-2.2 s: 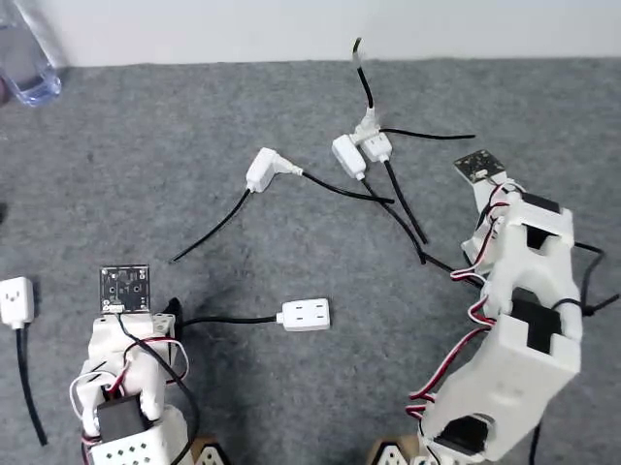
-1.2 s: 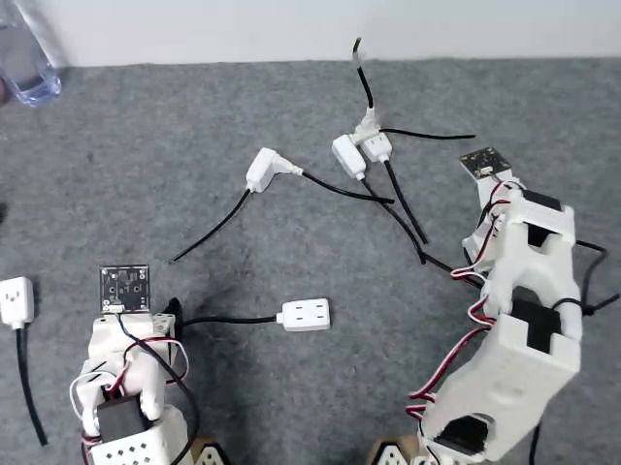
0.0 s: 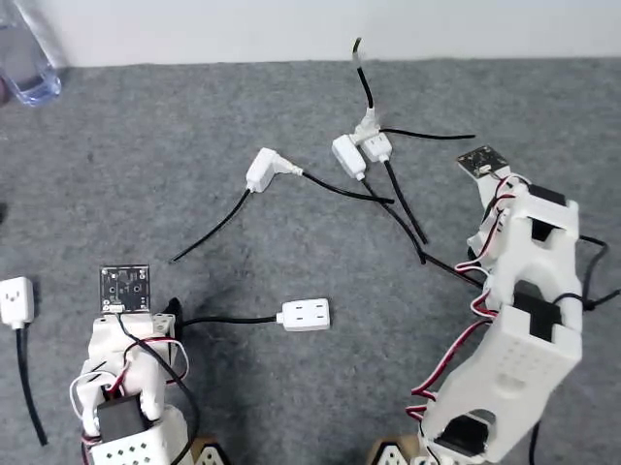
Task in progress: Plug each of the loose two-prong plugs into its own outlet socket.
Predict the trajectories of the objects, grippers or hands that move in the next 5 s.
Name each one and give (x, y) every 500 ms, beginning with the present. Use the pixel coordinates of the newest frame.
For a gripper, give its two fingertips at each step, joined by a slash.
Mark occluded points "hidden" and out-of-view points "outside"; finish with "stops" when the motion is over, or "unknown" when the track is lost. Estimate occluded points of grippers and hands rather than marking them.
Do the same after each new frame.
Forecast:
white two-prong plug with short black cord: hidden hidden hidden hidden hidden hidden hidden (435, 242) (385, 232) (374, 268) (372, 266)
white two-prong plug with short black cord: (536, 320) (536, 320) (540, 321) hidden (567, 286) (546, 286) (540, 286) stops
left gripper: (133, 300)/(175, 299) (133, 300)/(175, 299) (134, 302)/(176, 302) (135, 304)/(177, 306) (136, 305)/(178, 307) (136, 305)/(178, 307) (164, 281)/(207, 286) (200, 250)/(244, 260) (211, 241)/(244, 243) (212, 219)/(222, 216) (259, 238)/(265, 234)
right gripper: (481, 265)/(501, 250) (483, 266)/(500, 251) (479, 257)/(495, 243) (499, 226)/(516, 212) (543, 199)/(561, 186) (570, 181)/(588, 168) (508, 213)/(524, 196) (428, 258)/(440, 236) (375, 254)/(386, 230) (367, 279)/(378, 259) (366, 276)/(378, 256)

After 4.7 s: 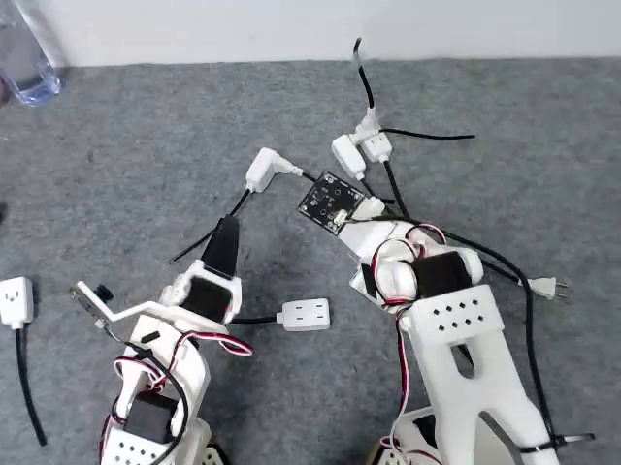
white two-prong plug with short black cord: (376, 270) (370, 263) (335, 266) (325, 265) (321, 267) (323, 273) (318, 271) (317, 266) stops
left gripper: (222, 221)/(230, 217) (283, 249)/(289, 245) (286, 252)/(292, 248) (286, 253)/(291, 249) (286, 254)/(291, 250) (285, 253)/(290, 250) (279, 251)/(284, 247) stops
right gripper: (370, 281)/(381, 261) (364, 273)/(376, 253) (329, 277)/(341, 257) (319, 275)/(331, 255) (315, 278)/(327, 257) (317, 283)/(328, 263) (312, 282)/(324, 262) (311, 277)/(322, 257) stops

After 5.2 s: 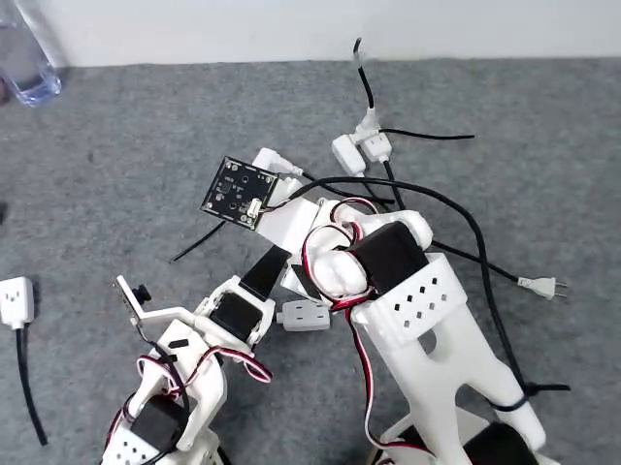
white two-prong plug with short black cord: (316, 265) hidden hidden hidden hidden (313, 299) (314, 301) (318, 306) (316, 306) (313, 312) (311, 311)
left gripper: (278, 251)/(282, 247) (246, 242)/(251, 238) (153, 236)/(156, 232) (101, 265)/(101, 260) (76, 288)/(75, 283) stops
right gripper: (310, 276)/(322, 256) (306, 281)/(317, 261) (334, 267)/(346, 247) (337, 284)/(343, 263) (328, 303)/(329, 282) (315, 309)/(315, 289) (317, 311)/(317, 291) (321, 316)/(321, 295) (319, 317)/(318, 296) (316, 323)/(315, 302) (314, 323)/(313, 301)

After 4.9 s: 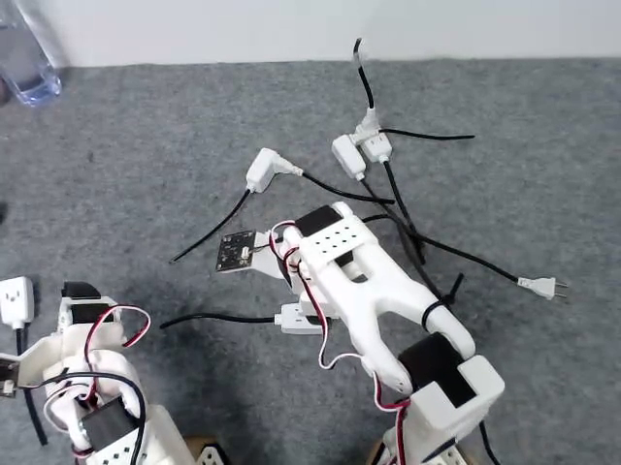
white two-prong plug with short black cord: (311, 311) (311, 311) hidden hidden hidden hidden hidden (412, 160) (416, 166) (421, 173) (423, 178)
white outlet socket with short black cord: (302, 319) (302, 319) (303, 320) (303, 320) (299, 314) (281, 265) (323, 204) (381, 141) (393, 132) (398, 140) (410, 158)
right gripper: (314, 323)/(313, 301) (314, 324)/(312, 299) (313, 348)/(306, 301) (309, 345)/(302, 302) (298, 330)/(295, 297) (281, 283)/(280, 249) (318, 220)/(330, 194) (369, 155)/(395, 136) (381, 145)/(410, 129) (384, 149)/(417, 133) (387, 151)/(436, 129)

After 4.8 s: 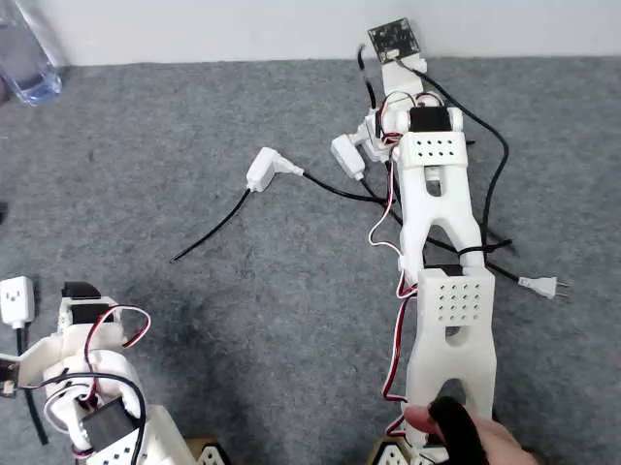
left gripper: (76, 289)/(75, 284) (76, 289)/(75, 284) (71, 276)/(76, 269) (70, 285)/(78, 279) (69, 293)/(80, 288) (68, 301)/(82, 297) (71, 300)/(85, 296) (71, 303)/(85, 299) (44, 311)/(53, 306) (0, 319)/(0, 309) (0, 341)/(0, 320)
right gripper: (384, 153)/(431, 134) (390, 147)/(444, 121) (381, 137)/(440, 97) (388, 173)/(448, 136) (394, 209)/(457, 175) (400, 245)/(466, 214) (395, 300)/(473, 270) (379, 314)/(464, 281) (373, 319)/(457, 285) (368, 319)/(452, 281) (368, 319)/(452, 281)

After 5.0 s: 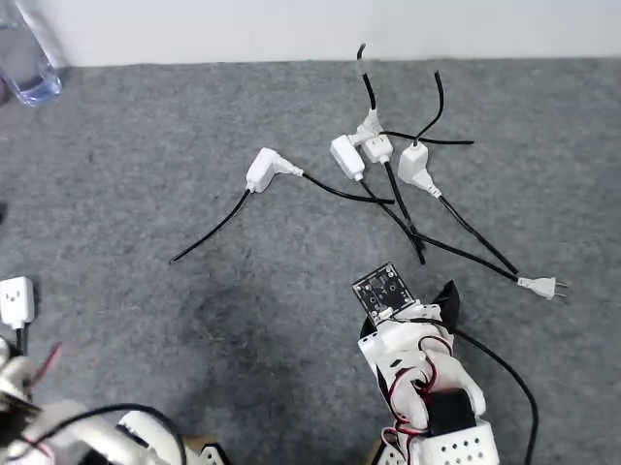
white outlet socket with short black cord: (16, 302) (16, 302) (16, 302) (16, 302) (16, 304) (18, 310) hidden (29, 205) hidden (278, 271) (301, 298)
left gripper: (0, 341)/(0, 320) (0, 303)/(0, 268) (0, 294)/(4, 256) (0, 291)/(13, 255) (0, 312)/(38, 293) (1, 322)/(41, 305) (2, 313)/(40, 296) (10, 232)/(46, 217) (147, 170)/(176, 183) (261, 235)/(266, 268) (303, 281)/(301, 316)
right gripper: (368, 319)/(452, 281) (367, 319)/(451, 281) (367, 319)/(451, 281) (367, 319)/(450, 281) (367, 319)/(450, 281) (367, 319)/(450, 280) (367, 319)/(450, 280) (367, 319)/(450, 280) (387, 305)/(477, 277) (425, 283)/(526, 281) (435, 278)/(538, 282)

